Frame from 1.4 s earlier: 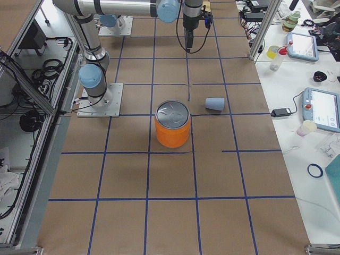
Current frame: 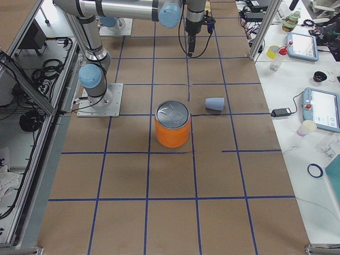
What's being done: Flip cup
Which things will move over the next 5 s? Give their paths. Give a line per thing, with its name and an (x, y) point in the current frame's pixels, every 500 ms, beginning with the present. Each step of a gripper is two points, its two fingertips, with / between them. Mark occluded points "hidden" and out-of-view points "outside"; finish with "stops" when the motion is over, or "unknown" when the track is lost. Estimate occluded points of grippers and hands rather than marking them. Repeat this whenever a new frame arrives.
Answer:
light blue cup: (215, 104) (215, 104) (215, 104) (215, 104) (215, 104) (215, 104) (216, 104) (215, 82) (213, 60) (204, 50) (201, 48)
robot's right gripper: (190, 45)/(190, 56) (197, 54)/(197, 65) (208, 74)/(207, 85) (212, 87)/(210, 98) (211, 94)/(210, 105) (214, 99)/(213, 110) (216, 101)/(215, 110) (217, 85)/(219, 94) (209, 60)/(216, 65) (201, 50)/(210, 51) (194, 45)/(204, 46)

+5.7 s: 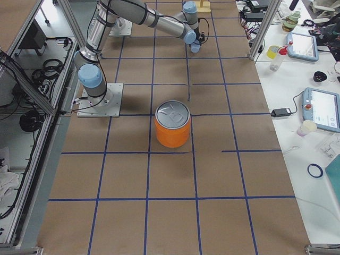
robot's left gripper: outside outside outside outside (189, 1)/(190, 2) (195, 22)/(196, 21) (193, 31)/(195, 29) (192, 37)/(194, 34) (193, 41)/(195, 37) (194, 42)/(196, 38) (195, 39)/(195, 39)
robot's right gripper: (191, 46)/(200, 45) (190, 46)/(201, 45) (193, 43)/(205, 42) (198, 45)/(207, 49) (196, 47)/(199, 57) (185, 43)/(186, 53) (180, 37)/(180, 48) (179, 37)/(180, 46) (181, 42)/(182, 50) stops

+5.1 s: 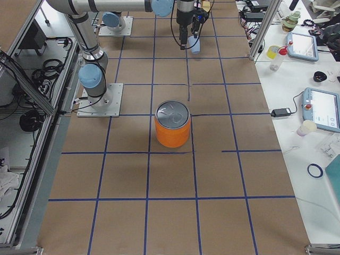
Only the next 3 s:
light blue cup: (194, 45) (197, 37) (198, 26) (200, 18) (202, 19) (203, 19) (205, 20)
robot's left gripper: (196, 38)/(196, 38) (199, 30)/(199, 30) (199, 20)/(199, 20) (201, 14)/(201, 14) (203, 18)/(203, 19) (204, 15)/(204, 19) (201, 9)/(202, 13)

